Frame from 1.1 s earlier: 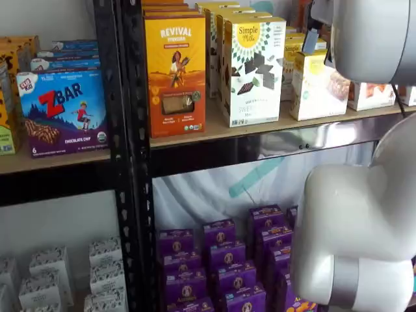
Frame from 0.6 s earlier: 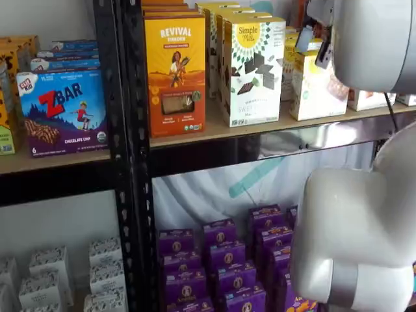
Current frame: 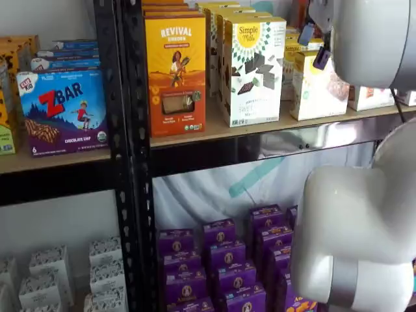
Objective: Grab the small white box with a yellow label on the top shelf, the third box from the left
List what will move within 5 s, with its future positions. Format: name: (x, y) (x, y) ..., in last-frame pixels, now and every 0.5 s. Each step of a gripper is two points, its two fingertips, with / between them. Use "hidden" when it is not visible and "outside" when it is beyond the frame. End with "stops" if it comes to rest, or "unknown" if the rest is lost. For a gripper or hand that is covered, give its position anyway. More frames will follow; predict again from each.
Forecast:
small white and yellow box: (320, 84) (320, 84) (320, 84) (320, 84) (320, 84) (320, 84) (320, 84) (322, 84) (325, 87) (328, 90) (330, 92)
robot gripper: (303, 45)/(318, 68) (305, 48)/(321, 73) (307, 51)/(323, 78) (309, 54)/(325, 83) (310, 57)/(323, 84) (311, 62)/(322, 84) (315, 72)/(320, 84) (315, 73)/(320, 84) (318, 75)/(323, 86) (320, 77)/(325, 88) (322, 79)/(327, 90)

